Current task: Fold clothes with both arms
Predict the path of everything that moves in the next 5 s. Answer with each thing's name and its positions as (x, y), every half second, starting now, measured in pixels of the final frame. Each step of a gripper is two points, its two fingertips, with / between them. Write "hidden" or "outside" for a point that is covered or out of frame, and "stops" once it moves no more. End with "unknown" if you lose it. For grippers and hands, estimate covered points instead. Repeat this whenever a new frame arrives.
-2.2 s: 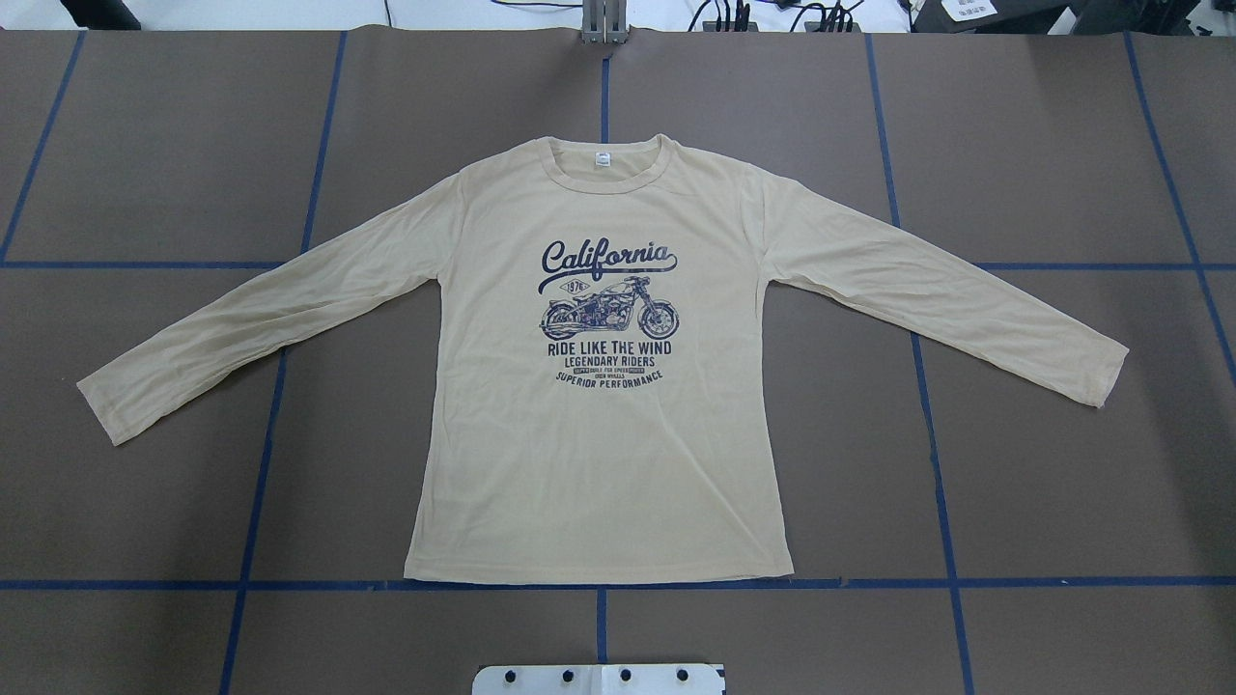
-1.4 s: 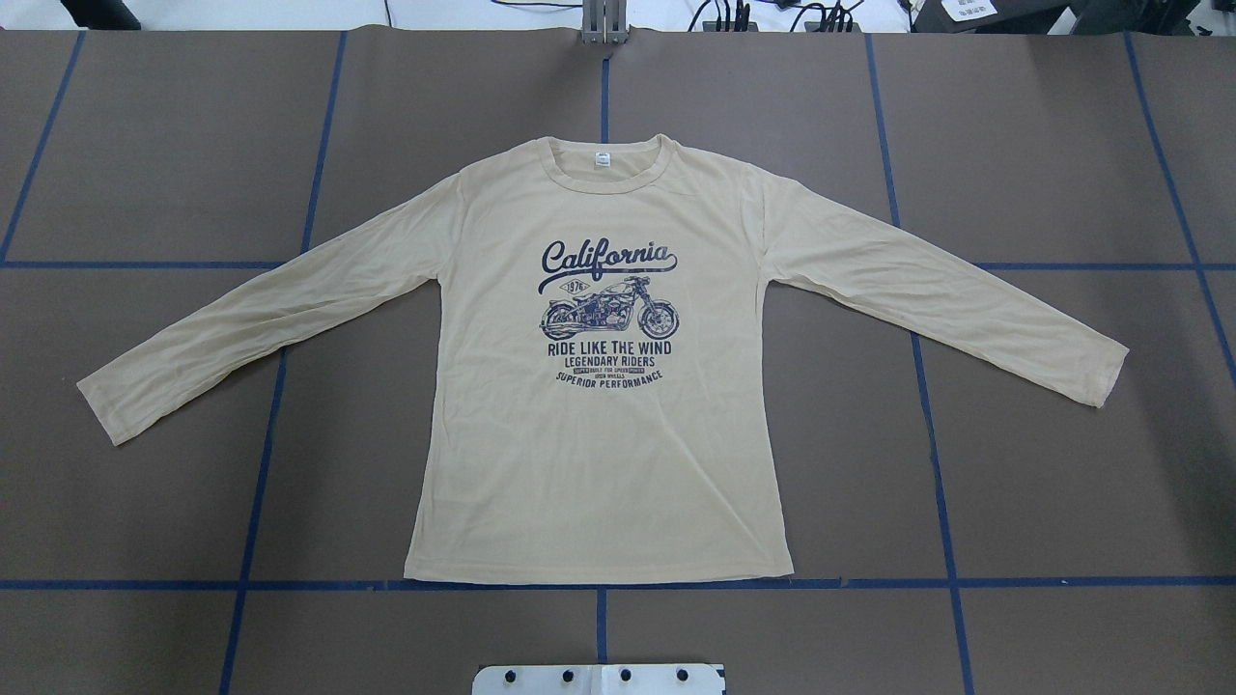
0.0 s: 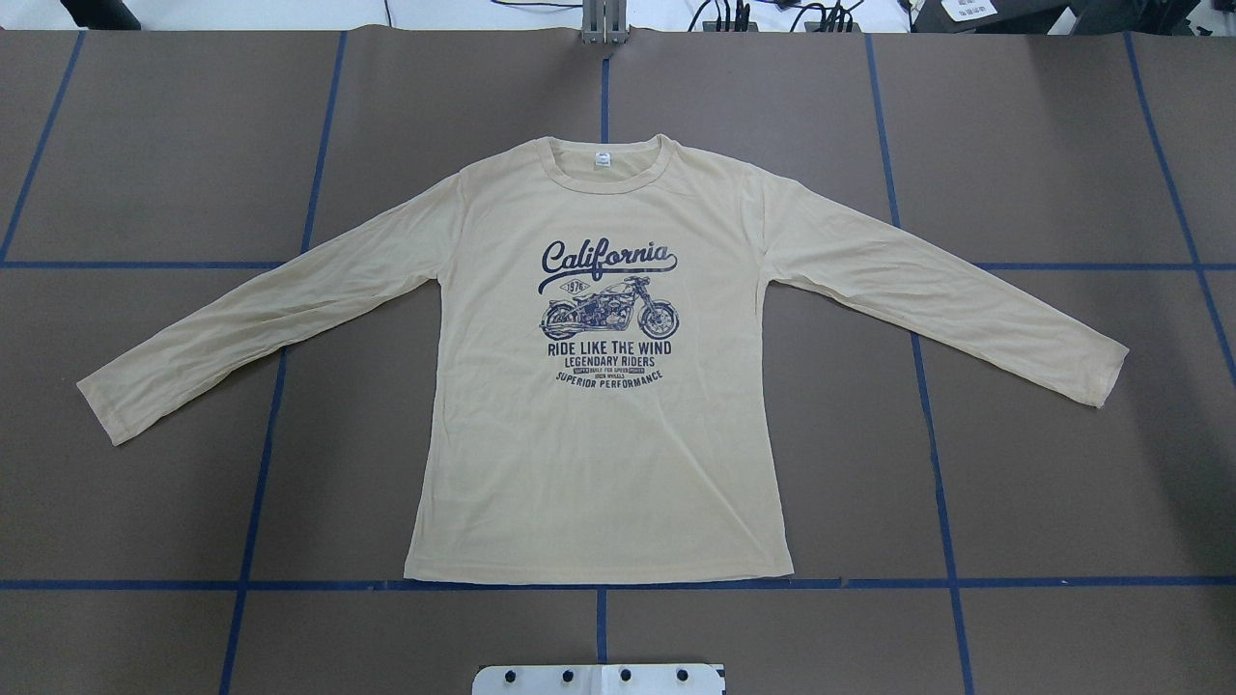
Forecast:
cream long-sleeved shirt: (599, 353) (599, 353) (599, 353) (599, 353) (599, 353) (599, 353) (599, 353) (599, 353) (596, 350) (577, 353) (560, 357)
robot's right gripper: (1225, 213)/outside (1118, 326)/(1186, 317) (1109, 373)/(1176, 360) (1084, 357)/(1141, 345) (1079, 353)/(1130, 343) (1092, 360)/(1135, 350) (1099, 355)/(1115, 351) (1101, 345)/(1103, 345) (1075, 281)/(1077, 281) (893, 185)/(895, 185) (660, 168)/(662, 169)

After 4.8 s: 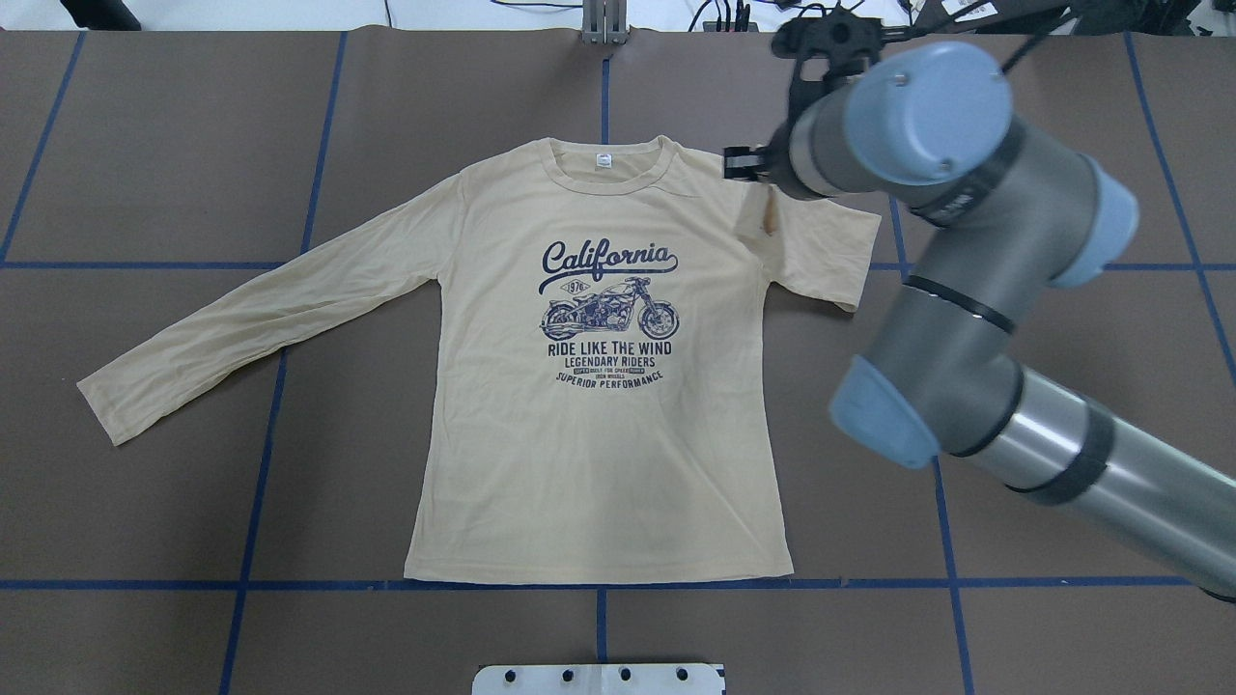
robot's left gripper: outside outside outside outside outside outside outside outside outside/(45, 360) (18, 346)/(79, 364) (59, 355)/(110, 369)
robot's right gripper: (768, 175)/(771, 175) (563, 162)/(565, 163) (453, 171)/(456, 171) (411, 181)/(448, 186) (404, 163)/(482, 173) (521, 109)/(601, 114) (762, 125)/(846, 113) (1044, 190)/(1122, 161) outside outside outside

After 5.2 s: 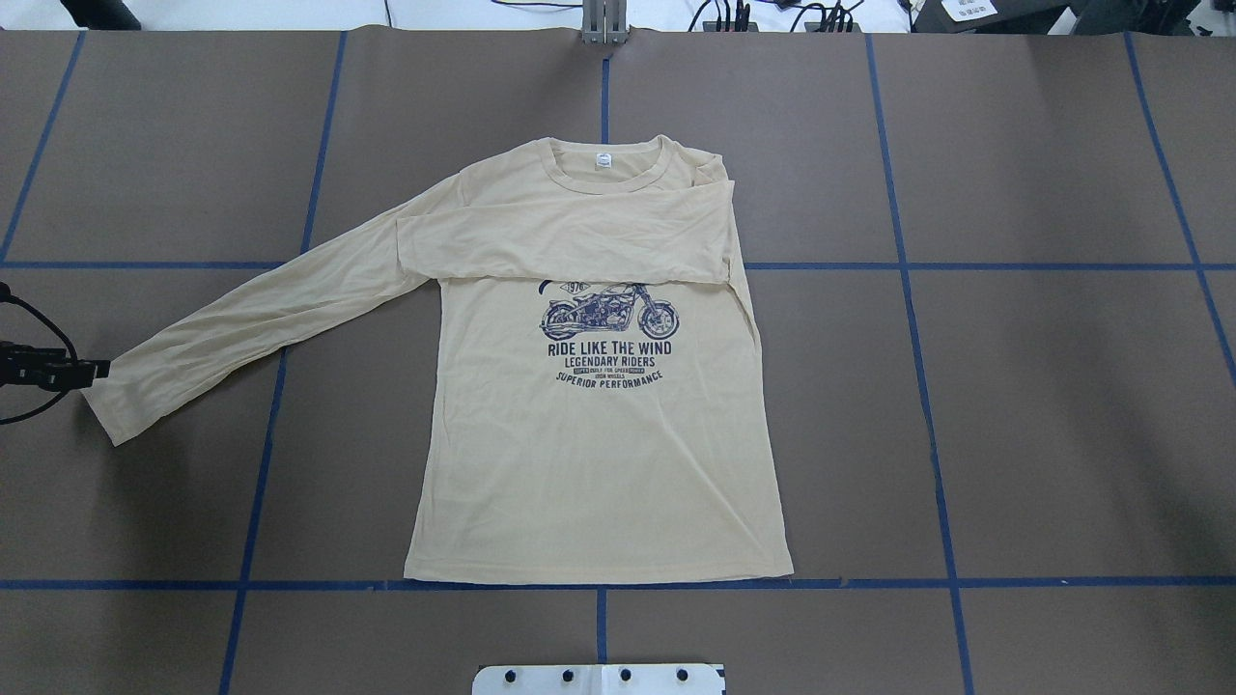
cream long-sleeved shirt: (547, 363) (547, 363) (547, 363) (547, 363) (547, 363) (554, 362) (567, 360) (583, 360) (589, 362) stops
robot's left gripper: (66, 357)/(108, 369) (79, 366)/(114, 377) (83, 377)/(115, 388) (90, 381)/(109, 388) (101, 385)/(101, 385) (128, 374)/(128, 375) (232, 297)/(233, 298) (361, 222)/(361, 222) (512, 138)/(513, 138) (641, 142)/(642, 142) (698, 186)/(699, 185)

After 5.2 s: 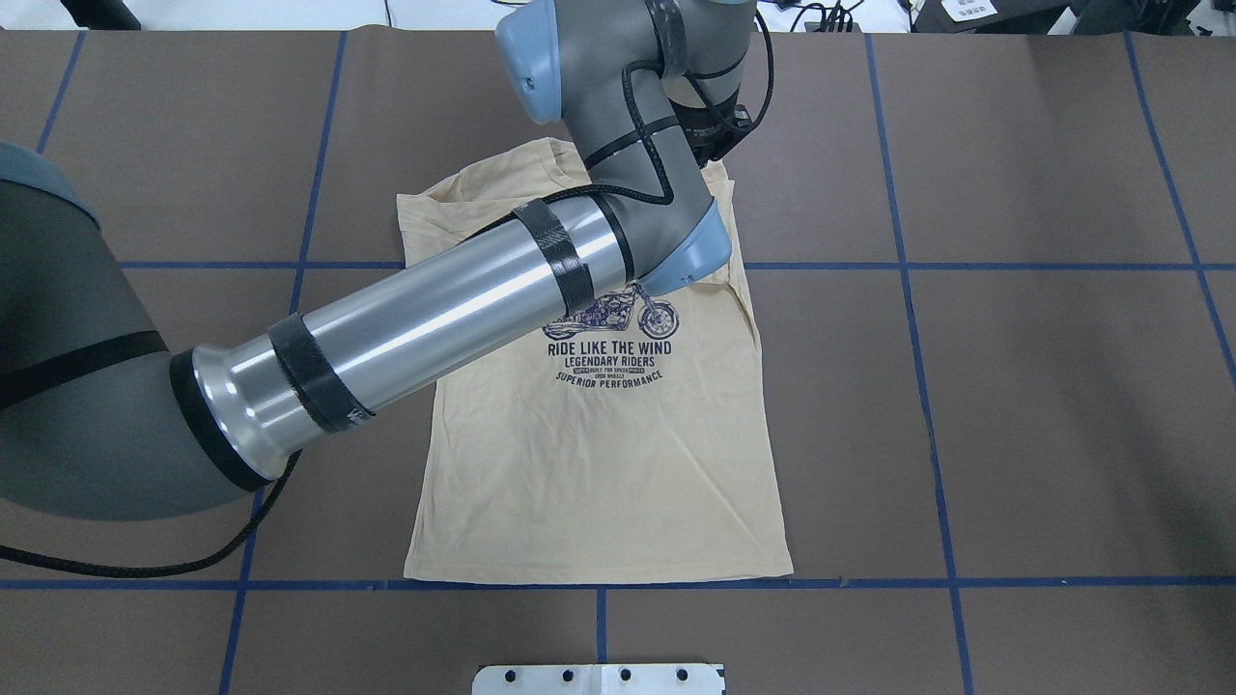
robot's left gripper: (714, 194)/(718, 193) (720, 204)/(774, 186) (630, 233)/(707, 220) (447, 308)/(524, 310) (354, 394)/(429, 405) (370, 517)/(443, 522) (391, 558)/(438, 560) (404, 561)/(437, 562) (416, 562)/(427, 562) (424, 561)/(426, 561) (427, 562)/(429, 562)
robot's right gripper: outside outside (1174, 253)/outside (993, 329)/(1070, 324) (854, 453)/(935, 452) (771, 522)/(857, 524) (763, 532)/(849, 534) (762, 535)/(848, 537) (762, 537)/(848, 539) (758, 541)/(842, 542) (750, 547)/(821, 547)

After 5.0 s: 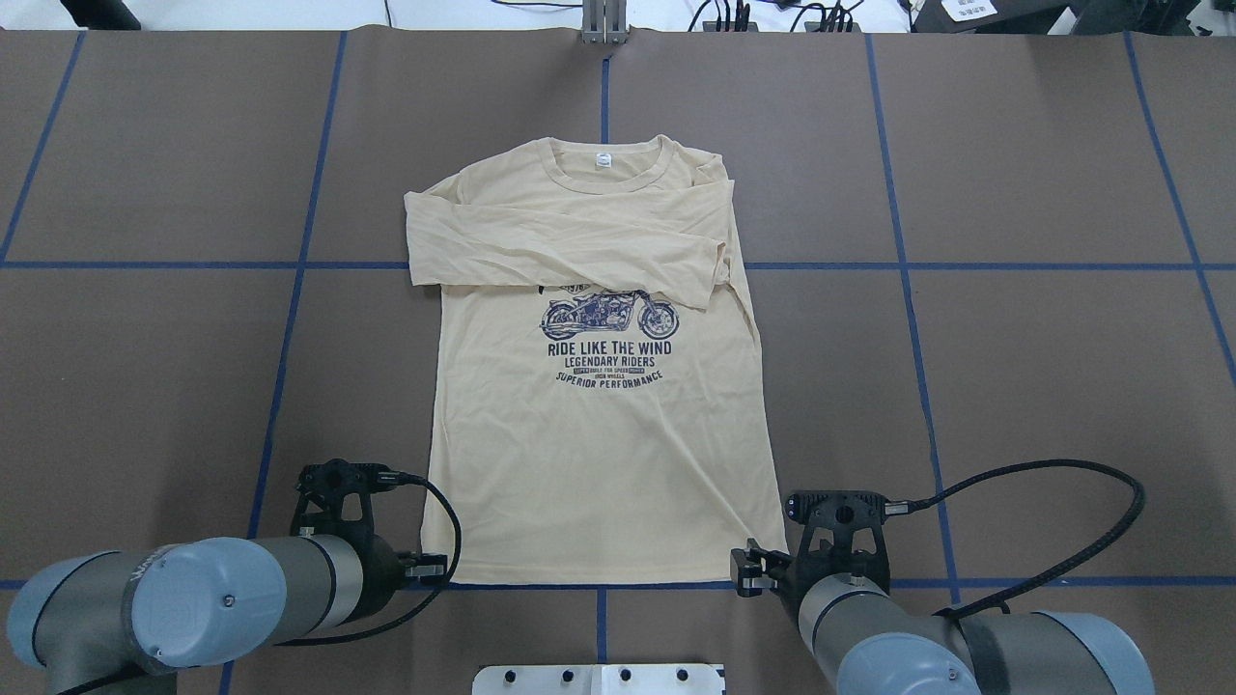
cream long-sleeved shirt: (593, 365) (593, 365) (593, 365) (593, 365) (593, 365) (593, 365) (593, 365) (592, 380) (587, 443) (578, 469) (569, 422)
robot's left gripper: (427, 562)/(429, 562) (427, 562)/(429, 562) (427, 563)/(429, 563) (428, 564)/(430, 564) (428, 564)/(430, 564) (429, 564)/(430, 564) (434, 563)/(436, 563) (435, 575)/(437, 575) (399, 662)/(401, 663) (400, 662)/(403, 663) (428, 499)/(430, 499)
robot's right gripper: (750, 549)/(820, 549) (761, 569)/(802, 568) (763, 572)/(801, 571) (763, 566)/(799, 566) (763, 565)/(795, 564) (763, 561)/(785, 560) (768, 547)/(770, 547) (767, 527)/(770, 527) (798, 611)/(801, 611) (785, 602)/(788, 602) (714, 427)/(717, 427)

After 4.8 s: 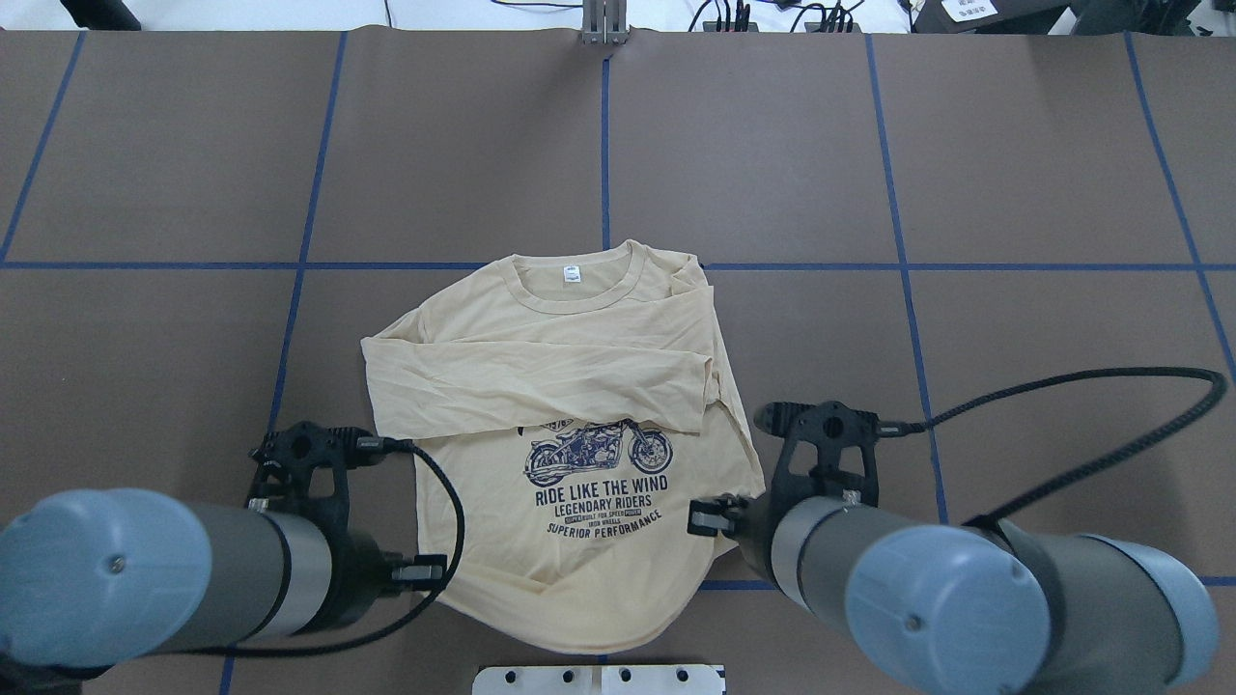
cream long-sleeved shirt: (570, 440) (568, 403) (566, 391) (565, 382) stops
robot's left gripper: (422, 580)/(424, 580) (415, 428)/(417, 427) (381, 321)/(383, 320) (396, 303)/(398, 303) (399, 301)/(402, 300) (357, 292)/(413, 298) (368, 409)/(441, 409) (388, 474)/(459, 472) (402, 485)/(459, 484) (421, 492)/(449, 492) (432, 495)/(437, 495)
robot's right gripper: (731, 512)/(733, 512) (716, 353)/(718, 353) (726, 283)/(728, 283) (713, 274)/(715, 274) (715, 273)/(724, 274) (699, 257)/(766, 262) (703, 258)/(777, 261) stops

